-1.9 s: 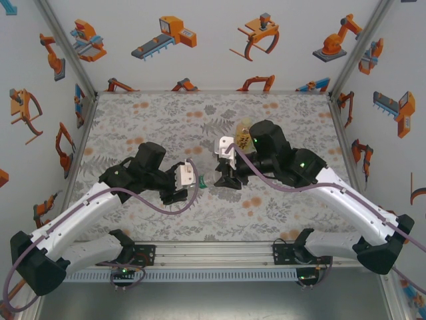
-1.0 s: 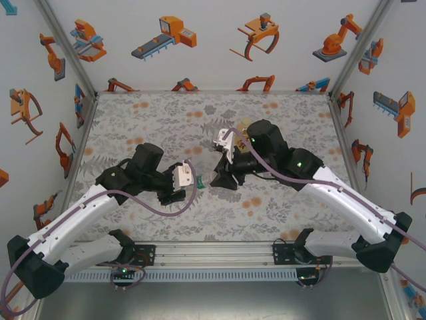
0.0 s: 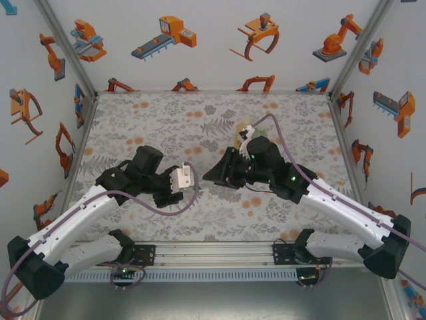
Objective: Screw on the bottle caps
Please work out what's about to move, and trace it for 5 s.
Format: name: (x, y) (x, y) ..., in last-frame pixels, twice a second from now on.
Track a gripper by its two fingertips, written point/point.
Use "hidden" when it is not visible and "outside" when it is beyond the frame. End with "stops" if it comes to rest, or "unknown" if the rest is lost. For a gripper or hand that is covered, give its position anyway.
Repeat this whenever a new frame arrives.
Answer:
robot's left gripper: (186, 184)/(187, 198) (192, 180)/(193, 195) (193, 180)/(194, 195) (194, 181)/(194, 195) (194, 182)/(195, 197) (193, 183)/(194, 197) (187, 181)/(189, 195) (186, 182)/(188, 196) (193, 178)/(194, 192) (195, 178)/(196, 193) (198, 183)/(198, 198)
robot's right gripper: (209, 164)/(216, 169) (210, 159)/(223, 164) (212, 166)/(222, 152) (211, 189)/(209, 167) (207, 186)/(205, 172) (205, 180)/(206, 168) (201, 167)/(208, 164) (199, 164)/(207, 166) (196, 164)/(209, 166) (204, 159)/(218, 151) (211, 187)/(212, 166)

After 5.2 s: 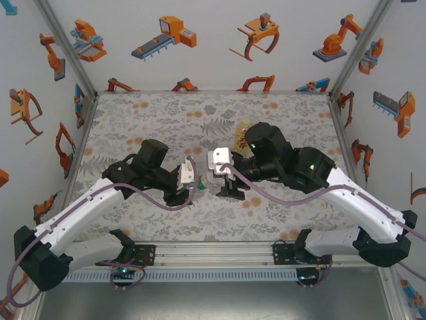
clear bottle with green label: (198, 185) (198, 186) (196, 185) (194, 183) (192, 182) (190, 181) (191, 180) (209, 174) (231, 167) (244, 159) (244, 159)
white bottle cap: (212, 176) (210, 177) (208, 176) (206, 176) (204, 175) (203, 174) (202, 172) (217, 164) (236, 153) (246, 143) (246, 143)
robot's left gripper: (199, 185)/(199, 199) (199, 187)/(198, 201) (198, 188)/(197, 202) (193, 183)/(194, 198) (186, 182)/(188, 195) (184, 180)/(187, 193) (187, 179)/(189, 193) (190, 170)/(194, 192) (191, 168)/(195, 191) stops
robot's right gripper: (209, 191)/(208, 170) (204, 188)/(203, 170) (202, 183)/(203, 170) (201, 166)/(209, 162) (203, 163)/(211, 165) (202, 160)/(210, 164) (196, 161)/(205, 165) (198, 163)/(207, 165) (228, 146)/(238, 147) (241, 135)/(251, 135) (239, 130)/(253, 129)

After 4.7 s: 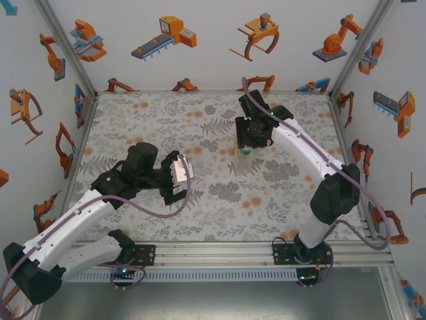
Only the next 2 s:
robot's left gripper: (191, 168)/(195, 191) (187, 162)/(194, 188) (162, 141)/(182, 158) (140, 147)/(163, 156) (125, 152)/(147, 153)
robot's right gripper: (240, 135)/(252, 135) (240, 125)/(256, 124) (271, 129)/(298, 129) (286, 160)/(310, 161) (293, 152)/(316, 157)

